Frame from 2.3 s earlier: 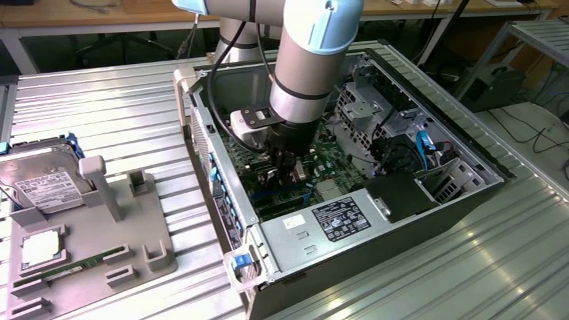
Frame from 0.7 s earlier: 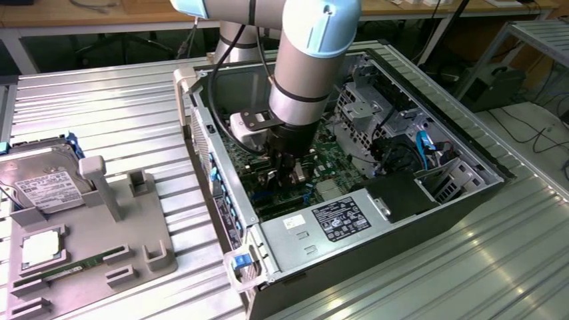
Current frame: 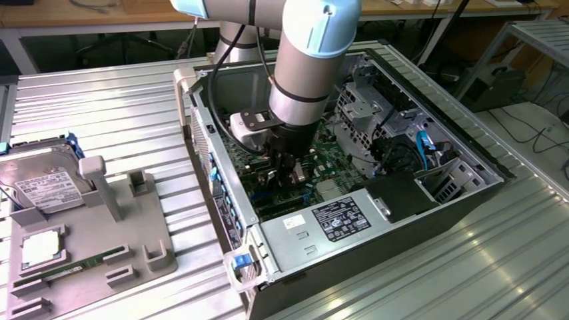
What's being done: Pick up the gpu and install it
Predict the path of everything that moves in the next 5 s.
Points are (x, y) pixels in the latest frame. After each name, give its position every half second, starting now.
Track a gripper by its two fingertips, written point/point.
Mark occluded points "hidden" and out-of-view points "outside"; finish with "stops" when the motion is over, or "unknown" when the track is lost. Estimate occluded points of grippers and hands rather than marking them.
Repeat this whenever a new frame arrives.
gripper: (273, 179)/(277, 187) (273, 179)/(277, 187) (273, 179)/(277, 187) (273, 173)/(279, 184) (275, 162)/(281, 174) (276, 158)/(282, 169) (279, 164)/(279, 164) (279, 164)/(279, 164) (279, 164)/(279, 164) (275, 165)/(275, 165) (264, 168)/(264, 168)

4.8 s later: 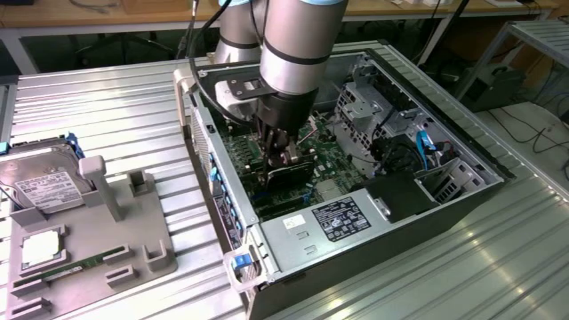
gripper: (269, 166)/(269, 167) (261, 169)/(261, 169) (257, 170)/(257, 170) (256, 170)/(256, 170) (251, 175)/(251, 176) (251, 171)/(251, 171) (250, 175)/(250, 176) (250, 175)/(250, 175) (251, 172)/(251, 172) (259, 170)/(259, 170) (267, 167)/(267, 168)

